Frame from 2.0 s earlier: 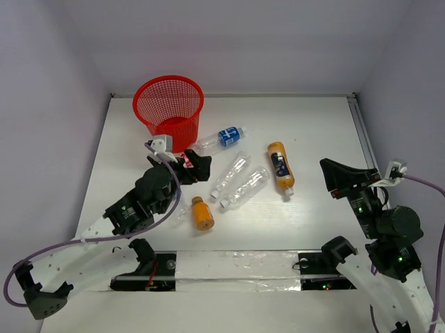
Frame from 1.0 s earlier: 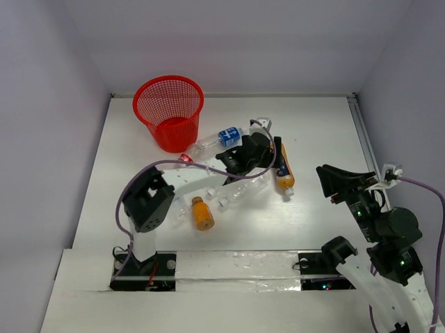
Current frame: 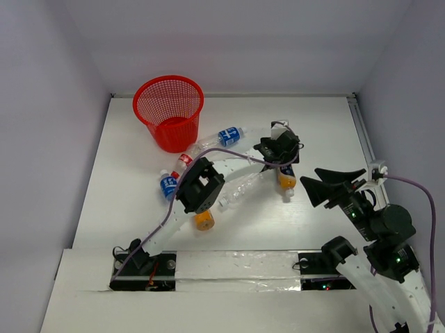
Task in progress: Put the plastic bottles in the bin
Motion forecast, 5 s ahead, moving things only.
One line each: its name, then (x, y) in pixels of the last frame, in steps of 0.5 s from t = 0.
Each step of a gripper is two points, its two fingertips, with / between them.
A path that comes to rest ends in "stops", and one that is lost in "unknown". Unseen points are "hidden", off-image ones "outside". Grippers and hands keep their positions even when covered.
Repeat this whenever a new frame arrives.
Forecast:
tall orange bottle with dark label: (284, 169) (291, 164) (262, 126) (203, 79) (170, 81) (164, 86) (169, 98) hidden (168, 120) stops
robot's left gripper: (273, 157)/(294, 157) (287, 156)/(298, 156) (285, 101)/(298, 101) (167, 61)/(180, 55) (137, 64)/(150, 57) (140, 65)/(153, 60) (147, 81)/(163, 75) (146, 83)/(165, 76) (157, 69)/(175, 62) (156, 102)/(173, 98) (156, 114)/(173, 111)
robot's right gripper: (301, 176)/(314, 168) (305, 175)/(311, 171) (308, 174)/(310, 172) (264, 166)/(278, 166) (256, 169)/(273, 175) (253, 172)/(270, 180) (254, 170)/(268, 178) (259, 167)/(274, 175) (253, 161)/(271, 166) (239, 164)/(257, 167) (234, 163)/(254, 167)

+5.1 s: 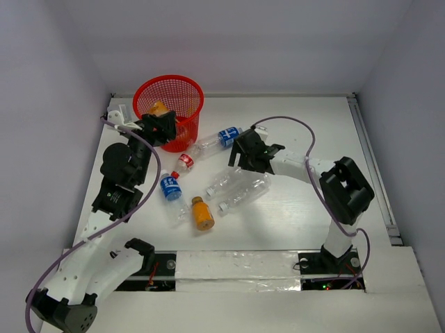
clear unlabelled bottle: (230, 178) (229, 178) (228, 164) (218, 122) (198, 84) (186, 95) (175, 103) (177, 104) (177, 104) (177, 104) hidden
clear bottle with blue label: (174, 197) (174, 197) (174, 197) (174, 197) (174, 197) (175, 197) (176, 197) (175, 198) (169, 196) (138, 149) (136, 116)
robot's left gripper: (155, 114)/(172, 111) (156, 114)/(173, 111) (160, 114)/(169, 112) (160, 129)/(164, 127) (168, 158)/(170, 158) (160, 186)/(177, 172) (159, 198)/(177, 181) (160, 203)/(178, 187) (160, 196)/(170, 186) (134, 157)/(145, 146) (139, 93)/(153, 83)
robot's right gripper: (233, 162)/(253, 166) (230, 163)/(247, 167) (230, 148)/(243, 153) (222, 98)/(236, 103) (193, 48)/(209, 49) (183, 75)/(199, 71) (175, 89)/(191, 81) (189, 137)/(199, 132) (196, 177)/(212, 170) (191, 208)/(209, 197) (194, 209)/(207, 201)

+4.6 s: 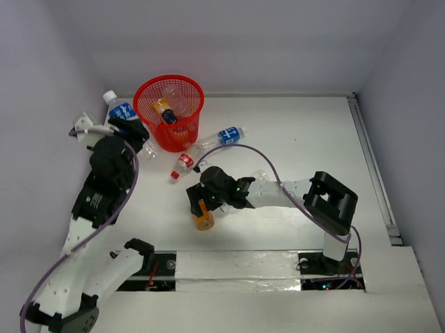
clear unlabelled bottle: (246, 191) (246, 191) (246, 191) (245, 191) (245, 191) (245, 191) (245, 191) (245, 191) (244, 191) (243, 192) (215, 144)
clear bottle with blue label: (131, 127) (138, 112) (145, 97) (161, 108) (171, 114) (177, 118) stops
short orange juice bottle: (202, 214) (202, 209) (201, 205) (200, 178) (185, 117) (170, 89) (154, 108) (154, 109) (154, 109) (154, 109) hidden
robot's left gripper: (127, 132)/(139, 120) (143, 92)/(157, 84) (140, 86)/(154, 79) (139, 94)/(163, 82) (143, 103)/(167, 87) (175, 131)/(192, 119) (181, 129)/(196, 120) (212, 147)/(222, 146) (241, 174)/(262, 182) (245, 181)/(255, 185) (226, 148)/(239, 151)
robot's right gripper: (192, 210)/(209, 200) (194, 209)/(206, 202) (193, 209)/(205, 202) (191, 171)/(204, 164) (189, 105)/(203, 102) (170, 78)/(183, 79) (166, 83)/(183, 84) (227, 97)/(227, 97) (271, 136)/(287, 138) (270, 144)/(290, 147) (257, 134)/(277, 138)

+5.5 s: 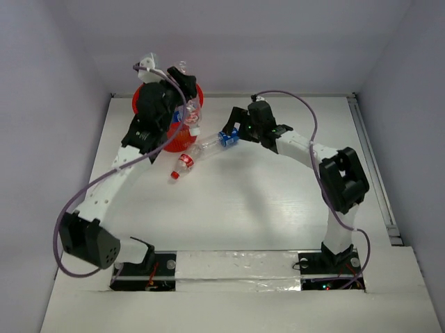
clear unlabelled bottle: (188, 99) (175, 80) (174, 86) (178, 98) stops
clear bottle with blue label: (220, 139) (220, 139) (219, 138) (217, 136) (220, 139) (224, 143) (227, 143) (208, 108) (166, 70) (164, 93) (166, 100)
robot's left gripper: (179, 82)/(192, 77) (161, 56)/(175, 52) (162, 66)/(181, 64) (165, 83)/(185, 80) (210, 63)/(219, 64) (227, 126)/(247, 134) (231, 134)/(243, 139) (241, 94)/(254, 98) (142, 41)/(157, 36) (158, 88)/(171, 84) (153, 89)/(177, 82)
robot's right gripper: (225, 129)/(244, 134) (223, 134)/(241, 140) (223, 130)/(239, 136) (227, 137)/(245, 141) (242, 126)/(246, 127) (263, 157)/(269, 158) (263, 165)/(270, 166) (266, 164)/(273, 164) (263, 165)/(270, 165) (254, 169)/(261, 168) (212, 158)/(228, 155)

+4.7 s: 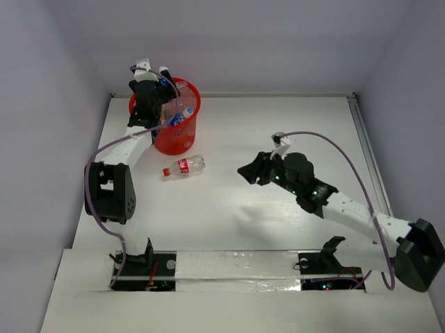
small bottle with red label: (186, 166) (186, 166) (186, 166) (182, 168) (178, 173) (180, 172) (172, 162) (132, 90) hidden hidden (149, 105)
robot's left gripper: (153, 88)/(174, 82) (153, 87)/(177, 80) (140, 92)/(162, 80) (151, 179)/(166, 163) (155, 190)/(169, 172) (175, 182)/(188, 169) (168, 173)/(177, 166) (132, 110)/(145, 102) (130, 102)/(143, 98) (133, 108)/(155, 102) (126, 104)/(153, 93)
robot's right gripper: (238, 168)/(246, 166) (201, 158)/(218, 152) (190, 164)/(206, 156) (186, 174)/(201, 166) (185, 187)/(198, 177) (197, 197)/(210, 189) (206, 189)/(217, 178) (211, 191)/(222, 180) stops

